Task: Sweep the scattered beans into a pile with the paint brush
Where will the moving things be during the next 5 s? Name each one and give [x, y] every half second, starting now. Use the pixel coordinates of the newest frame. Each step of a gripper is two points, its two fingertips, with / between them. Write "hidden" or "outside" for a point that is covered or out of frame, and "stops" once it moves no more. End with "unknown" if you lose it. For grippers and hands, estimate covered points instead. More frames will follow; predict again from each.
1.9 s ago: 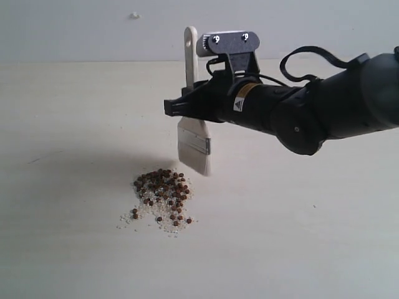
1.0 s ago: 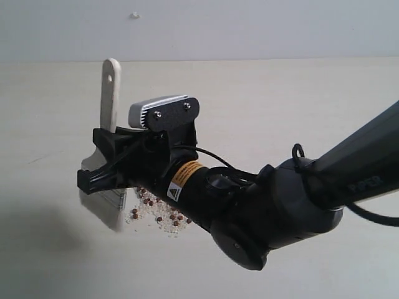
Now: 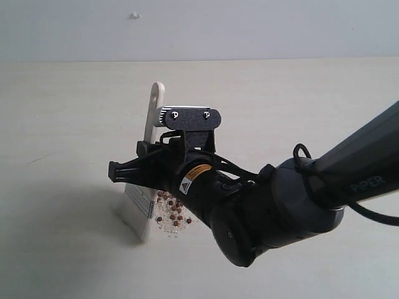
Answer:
wooden paint brush: [143, 178] [123, 162] [109, 143] [206, 84] [184, 97] [179, 188] [173, 219] [162, 203] [152, 179] [146, 143] [165, 106]
brown beans and white grains: [164, 196] [164, 196] [164, 196] [164, 196] [164, 196] [164, 196] [164, 196] hidden hidden [161, 188] [161, 188]
robot's right gripper: [139, 147]/[148, 147] [144, 131]/[153, 130] [73, 136]/[82, 124] [180, 73]/[185, 63] [157, 77]/[158, 70] [159, 213]/[156, 203] [151, 214]/[149, 205] [141, 194]/[139, 185] [131, 171]/[130, 163] [121, 124]/[120, 116] [144, 84]/[150, 81]

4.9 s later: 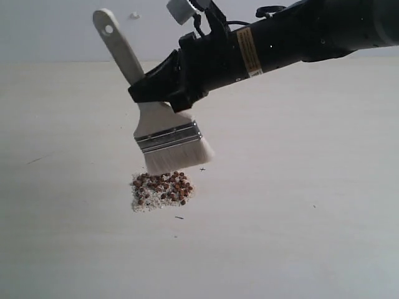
wooden paint brush: [158, 109] [190, 93] [239, 65] [286, 116] [284, 165] [238, 212] [234, 204] [224, 200] [224, 199] [228, 199] [230, 198]
robot's right gripper: [131, 93]/[134, 89] [178, 63]/[186, 64] [227, 38]/[235, 36] [317, 68]/[326, 65] [236, 135]/[244, 137] [220, 176]/[227, 178] [212, 176]/[218, 179] [208, 168]/[213, 171] [210, 171]/[215, 174] [214, 166]/[227, 174] [256, 100]/[274, 106]

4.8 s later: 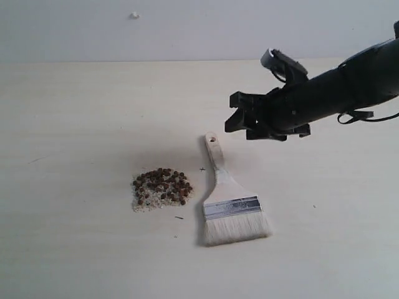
robot's right gripper: [225, 127]/[246, 135] [338, 84]/[342, 85] outside outside outside outside outside outside stops

